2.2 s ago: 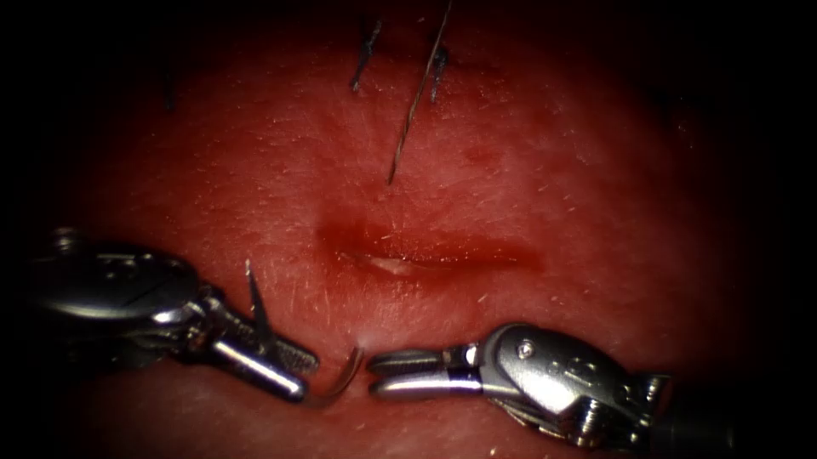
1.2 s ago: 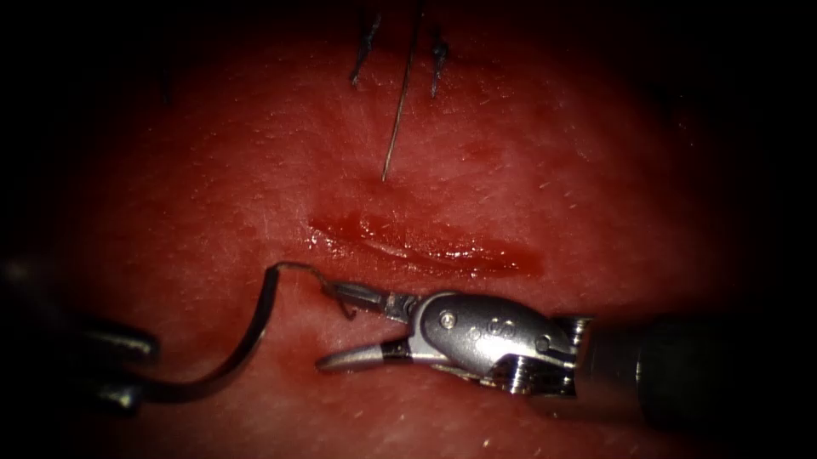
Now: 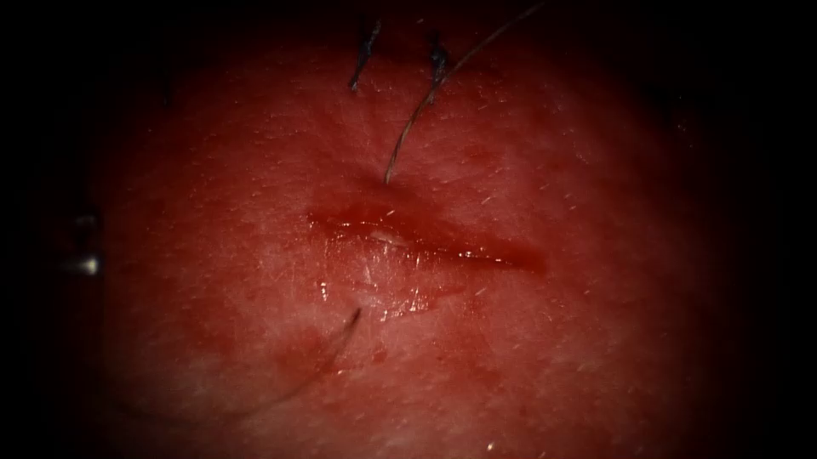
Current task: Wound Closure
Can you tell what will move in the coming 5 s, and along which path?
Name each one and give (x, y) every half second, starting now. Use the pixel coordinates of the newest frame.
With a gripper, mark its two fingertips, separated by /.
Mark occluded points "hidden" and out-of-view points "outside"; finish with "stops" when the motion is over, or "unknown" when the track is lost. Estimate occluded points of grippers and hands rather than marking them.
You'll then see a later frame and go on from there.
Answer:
curved suture needle: (97, 291) hidden (117, 172) (188, 170) (232, 140) (204, 92) hidden hidden hidden hidden hidden
brown suture thread: (351, 287) (297, 261) (316, 259) (349, 261) (429, 258) (451, 223) (375, 202) (410, 223) (434, 235) (444, 231) (449, 229)
left gripper: (96, 222)/(98, 265) outside (151, 159)/(159, 196) (169, 164)/(174, 202) (158, 145)/(164, 179) (123, 105)/(131, 133) outside outside outside outside outside
right gripper: outside (374, 317)/(363, 413) (327, 302)/(315, 367) outside outside (400, 381)/(387, 436) (404, 340)/(386, 412) (389, 414)/(381, 441) (379, 436)/(374, 454) (374, 377)/(364, 441) (355, 318)/(343, 405)

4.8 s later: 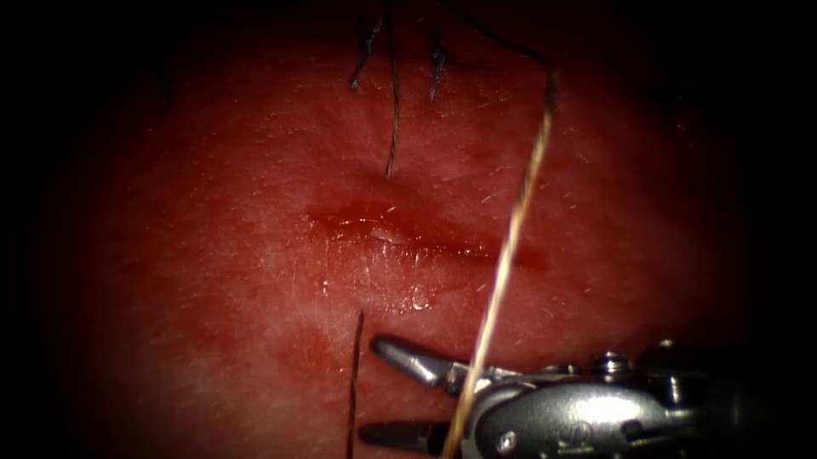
brown suture thread: (449, 229) (449, 229) (504, 242) (513, 242) (495, 235) (458, 223) (421, 210) (437, 204) (453, 197) (462, 191) (436, 191)
right gripper: (371, 342)/(359, 433) (331, 283)/(320, 363) (396, 457)/(393, 457) (381, 411)/(372, 457) outside outside outside outside outside (328, 365)/(328, 380) outside

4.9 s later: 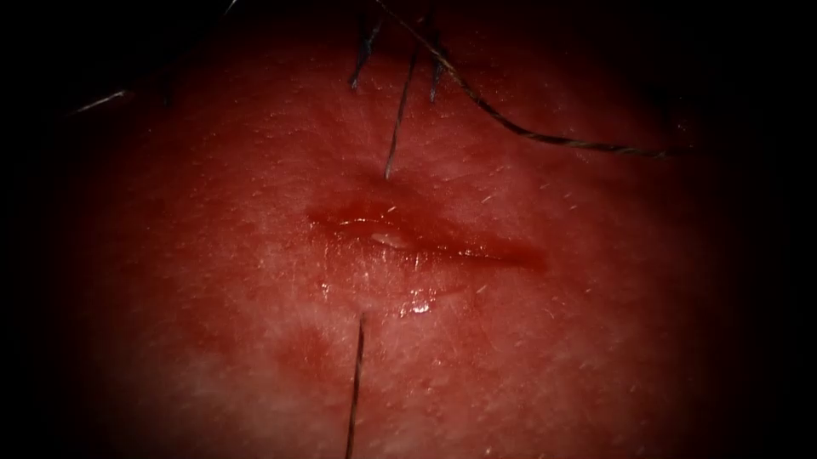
brown suture thread: (447, 191) (391, 191) (335, 191) (311, 190) (307, 187) (304, 191) (304, 198) (304, 201) (292, 203) (285, 208) (283, 210)
right gripper: outside outside (322, 302)/(317, 363) outside outside (337, 448)/(337, 457) (357, 316)/(347, 379) (337, 337)/(336, 352) (352, 424)/(351, 428) (453, 373)/(437, 428) (471, 261)/(458, 306)

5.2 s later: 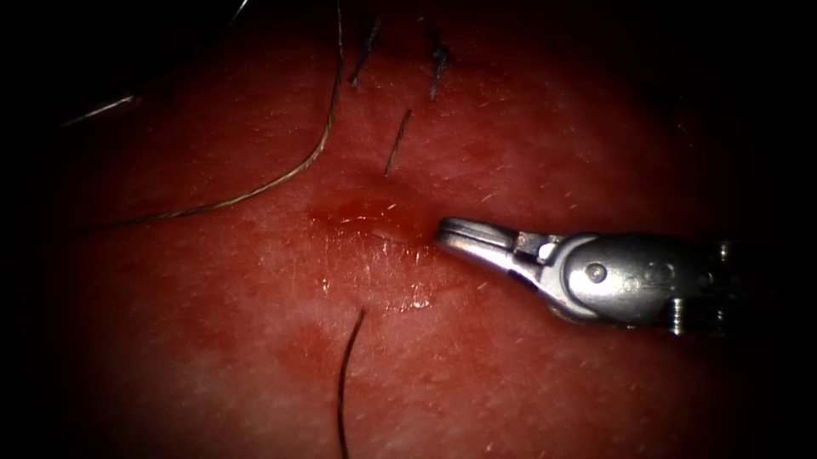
curved suture needle: (180, 64) (180, 64) (179, 64) (175, 63) (168, 59) (159, 53) (149, 47) hidden hidden hidden hidden
brown suture thread: (283, 210) (283, 210) (283, 210) (282, 211) (281, 214) (281, 216) (281, 219) (318, 230) (365, 243) (384, 249) (384, 249)
left gripper: (126, 74)/(135, 98) (126, 74)/(135, 98) (125, 74)/(134, 99) (121, 73)/(130, 99) (117, 73)/(126, 98) outside outside outside (108, 156)/(116, 166) (168, 213)/(154, 296) (334, 279)/(359, 441)
right gripper: (440, 224)/(437, 238) (389, 164)/(386, 176) (406, 130)/(389, 147) (397, 131)/(376, 144) (373, 140)/(369, 147) (383, 120)/(380, 131) (394, 100)/(390, 115) (406, 78)/(392, 112) (418, 57)/(392, 112) (439, 60)/(410, 128) (487, 87)/(457, 170)

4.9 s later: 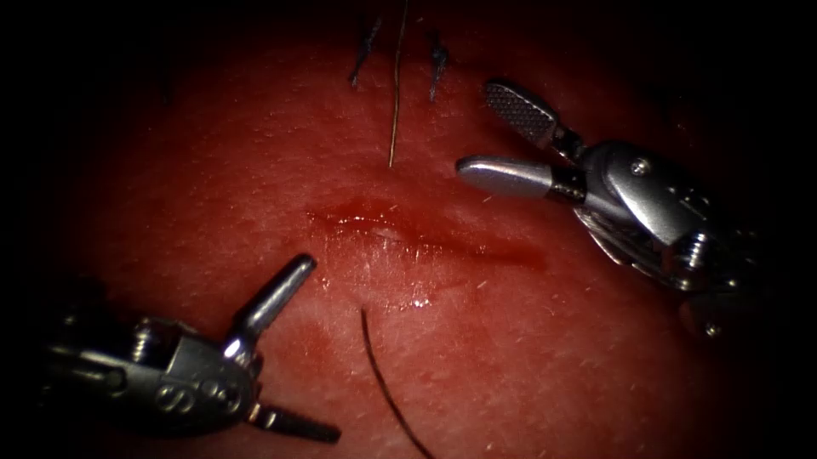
brown suture thread: (384, 249) (384, 249) (382, 247) (371, 245) (359, 255) (357, 255) (359, 253) (371, 242) (351, 226) (328, 215) (361, 147)
left gripper: (310, 259)/(338, 436) (428, 358)/(440, 457) (518, 432)/(499, 457) (471, 451)/(465, 454) (414, 418)/(409, 433) (418, 420)/(413, 434) (419, 408)/(414, 422) outside (356, 266)/(366, 334) (295, 263)/(312, 335) (200, 264)/(246, 369)
right gripper: (485, 85)/(456, 166) (494, 96)/(463, 186) (488, 105)/(459, 196) (442, 153)/(428, 253) (324, 253)/(343, 352) (289, 305)/(311, 379) (305, 301)/(308, 323) (367, 209)/(365, 229) (387, 156)/(385, 176) stops

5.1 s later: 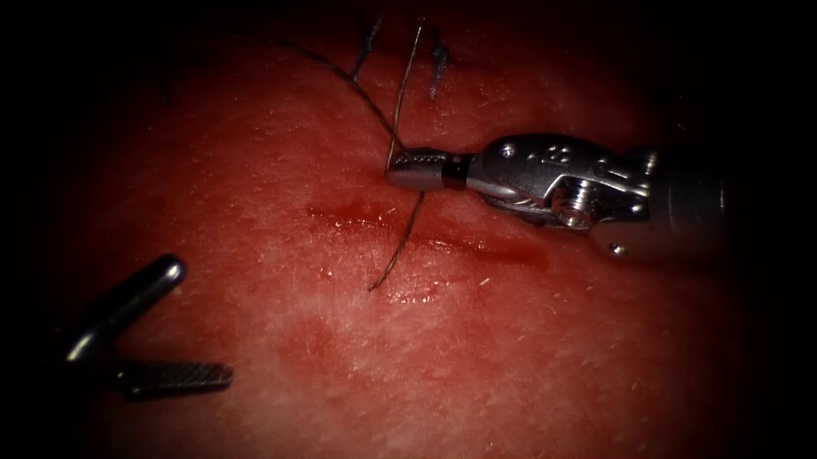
brown suture thread: (368, 134) (362, 135) (371, 138) (380, 153) (383, 172) (380, 172) (373, 172) (364, 217) (367, 235) (352, 219) (378, 185)
left gripper: (181, 264)/(232, 376) (245, 202)/(249, 228) outside outside (173, 186)/(185, 212) (176, 183)/(187, 207) (158, 177)/(170, 201) (268, 194)/(277, 215) (329, 211)/(338, 235) (340, 138)/(348, 166) (416, 69)/(416, 92)
right gripper: (391, 157)/(387, 176) (386, 166)/(384, 185) (384, 176)/(381, 195) (396, 220)/(391, 245) (500, 219)/(488, 278) (558, 133)/(542, 207) (386, 138)/(382, 150) (318, 156)/(315, 170) (307, 142)/(298, 184) (305, 145)/(292, 231) (287, 187)/(282, 283)

